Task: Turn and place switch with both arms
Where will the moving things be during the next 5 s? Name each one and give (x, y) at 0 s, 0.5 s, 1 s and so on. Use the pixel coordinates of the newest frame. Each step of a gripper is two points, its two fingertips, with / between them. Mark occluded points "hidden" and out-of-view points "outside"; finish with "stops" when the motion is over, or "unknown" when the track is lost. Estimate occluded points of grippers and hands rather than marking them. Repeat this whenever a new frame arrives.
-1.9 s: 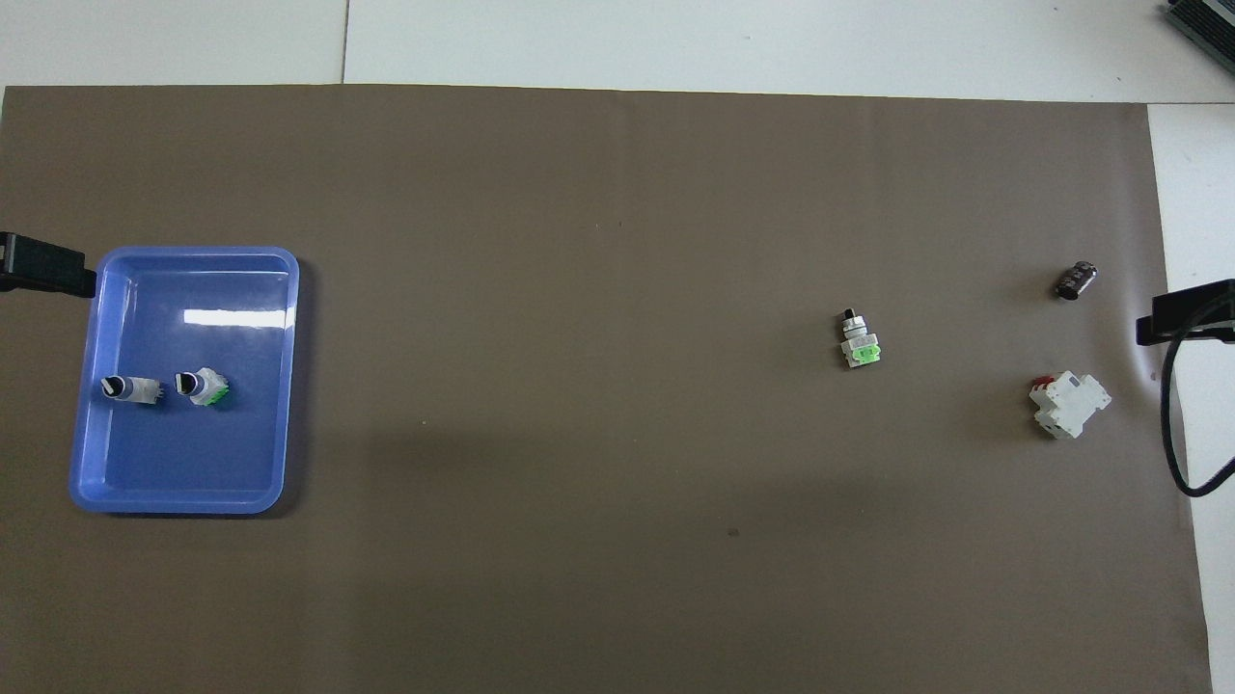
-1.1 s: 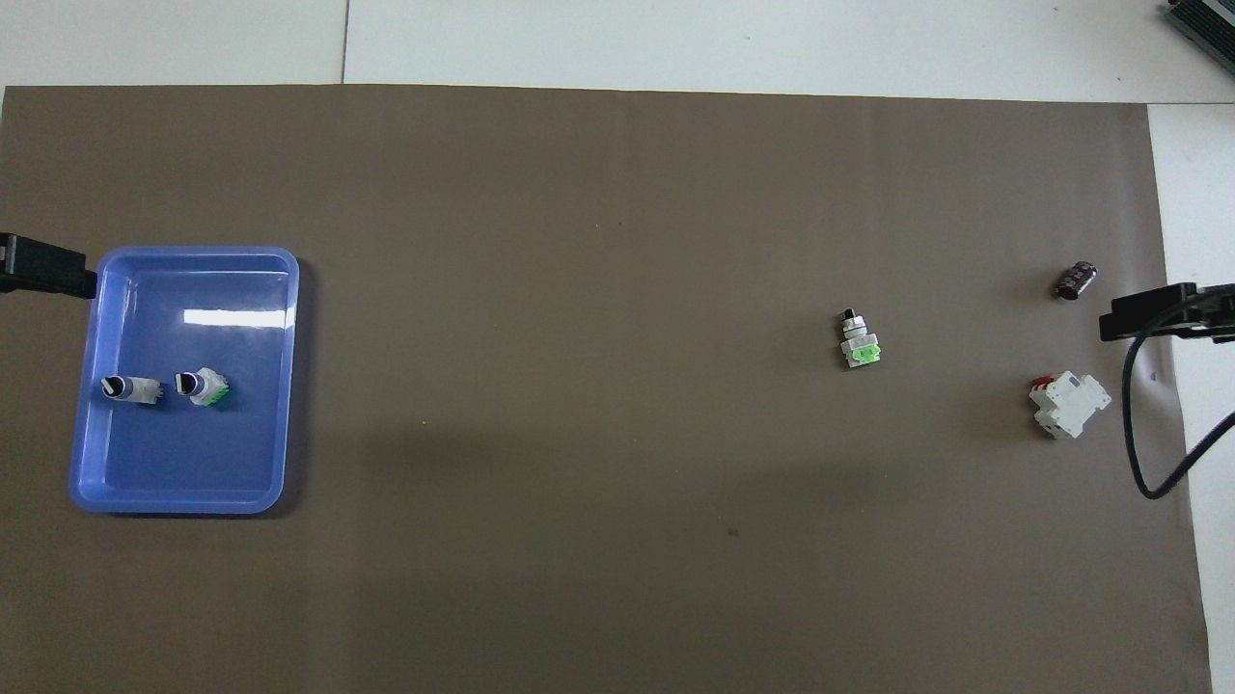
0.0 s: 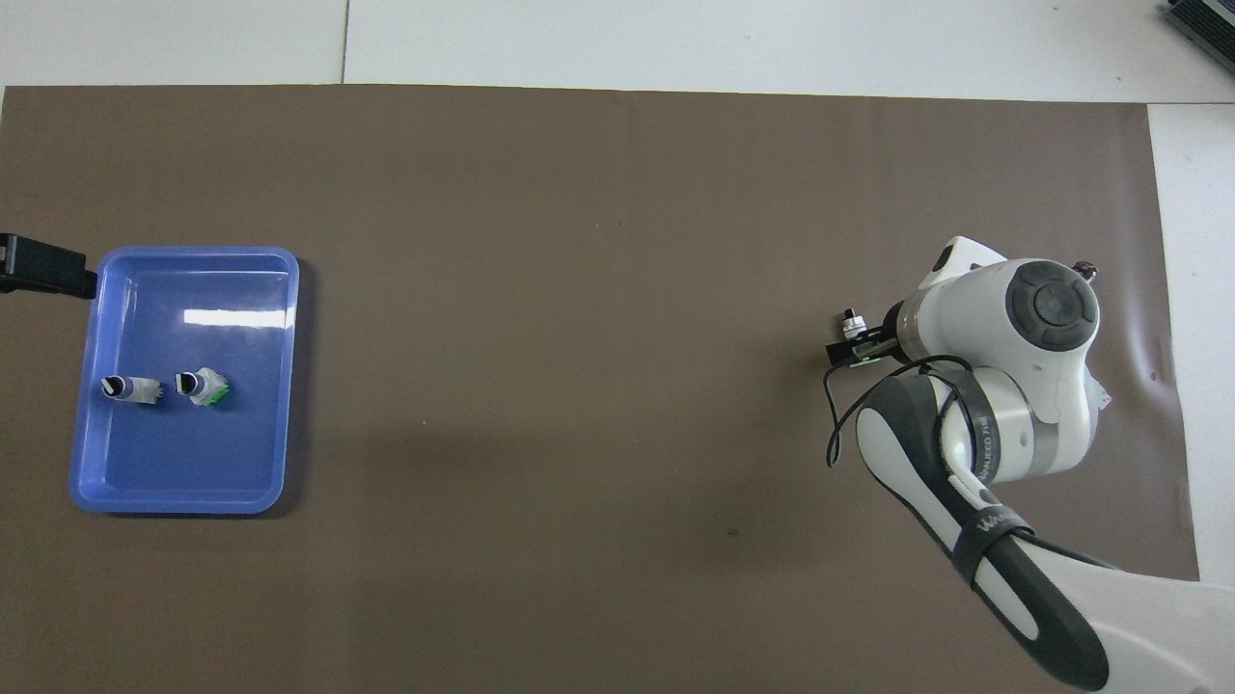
white and green switch with black knob: (859, 339) (857, 338) (858, 327) (844, 309) (805, 283) (665, 316) (557, 350) (542, 358) (532, 362) stops
robot's left gripper: (84, 285)/outside (84, 285)/outside (84, 285)/outside (84, 285)/outside (84, 285)/outside (105, 297)/outside (228, 326)/(150, 334) (315, 320)/(259, 353) (404, 291)/(376, 337) (418, 288)/(398, 336) (473, 312)/(453, 358)
robot's right gripper: (901, 331)/(838, 352) (893, 344)/(840, 363) (873, 345)/(847, 355) (860, 322)/(840, 342) (812, 271)/(801, 303) (680, 298)/(673, 337) (563, 333)/(553, 374) (562, 339)/(553, 380) (551, 342)/(541, 382) stops

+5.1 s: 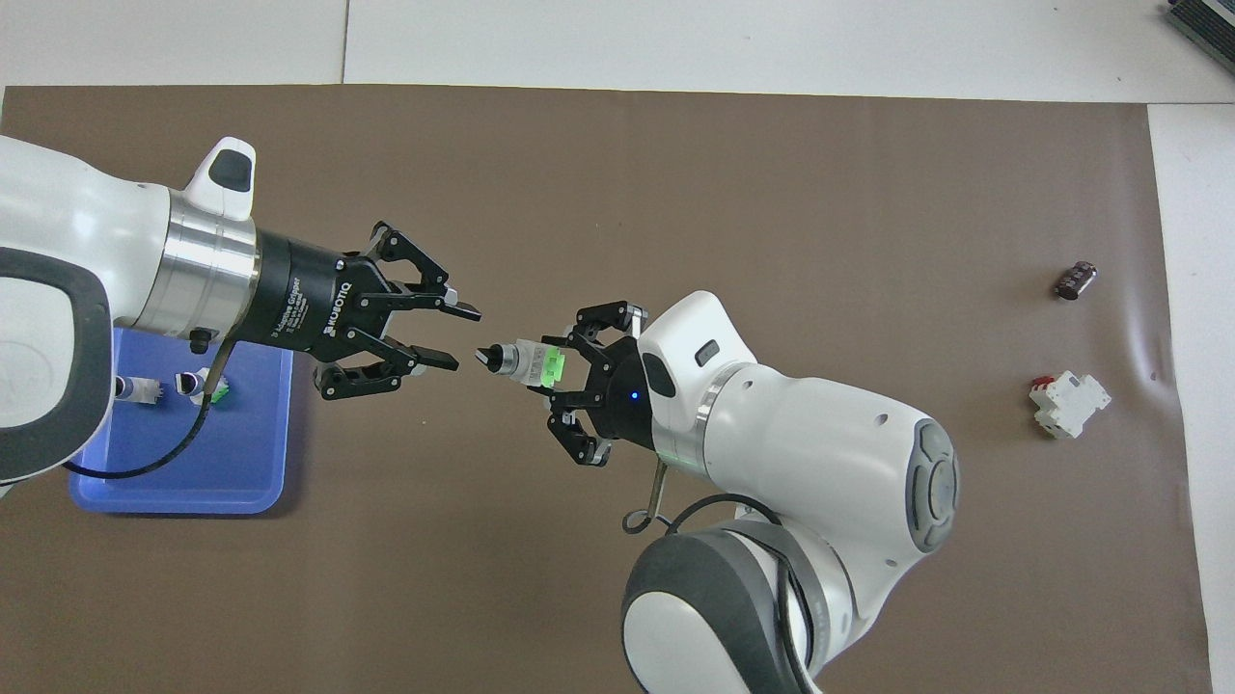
robot's left gripper: (475, 312)/(456, 358) (476, 311)/(459, 353) (491, 319)/(475, 356) (499, 331)/(488, 356) (499, 340)/(495, 349) (500, 341)/(495, 350) (500, 344)/(495, 352) (501, 348)/(495, 353) (500, 353)/(493, 355) (502, 361)/(496, 359) (487, 378)/(482, 373)

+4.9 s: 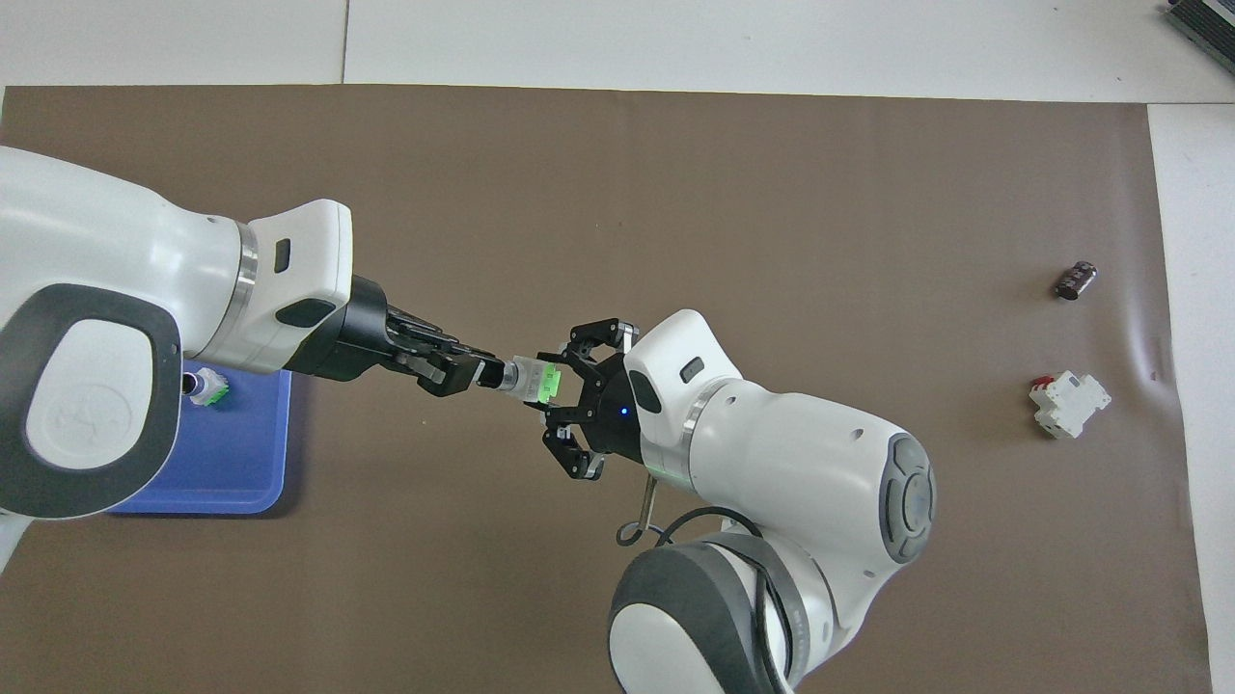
white and green switch with black knob: (517, 378) (507, 389) (500, 395) (495, 395) (477, 397) (396, 367) (301, 336) (217, 325) (163, 311) (169, 327) (165, 335)
robot's left gripper: (495, 369)/(489, 365) (472, 391)/(467, 386) (471, 392)/(467, 386) (468, 393)/(463, 388) (454, 402)/(449, 397) (373, 366)/(368, 362) (240, 330)/(234, 327) (162, 317)/(155, 315) (135, 318)/(128, 316) (159, 334)/(152, 334) (132, 327)/(124, 327)
robot's right gripper: (541, 356)/(530, 395) (523, 374)/(513, 414) (522, 374)/(513, 414) (535, 358)/(520, 414) (587, 300)/(555, 387) (707, 230)/(662, 308) (907, 178)/(849, 245) (1024, 161)/(957, 228) (1076, 226)/(986, 250) (1212, 281)/(1106, 279) outside/(1159, 334)

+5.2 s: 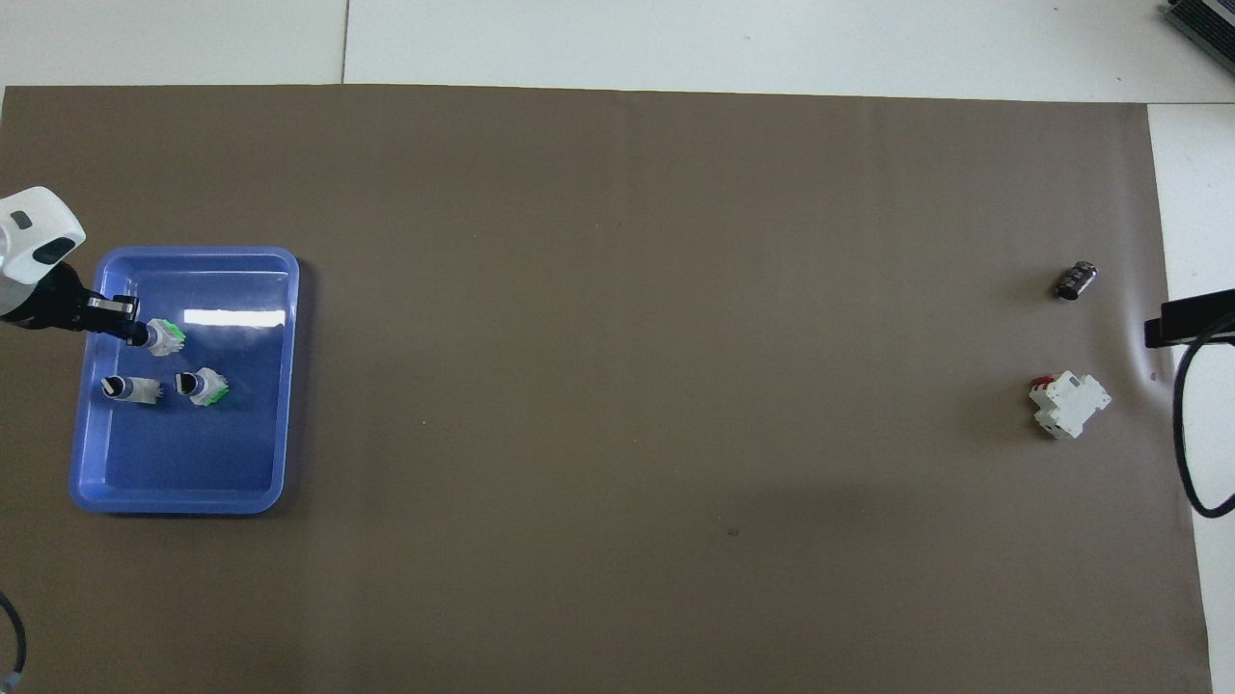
robot's left gripper: (138, 332)/(131, 332) (141, 332)/(133, 332) (137, 320)/(111, 319) (142, 308)/(114, 306) (155, 288)/(122, 285) (117, 273)/(52, 267) (86, 335)/outside (172, 324)/(51, 320) (149, 322)/(27, 323) (142, 346)/(23, 349) (160, 313)/(44, 324)

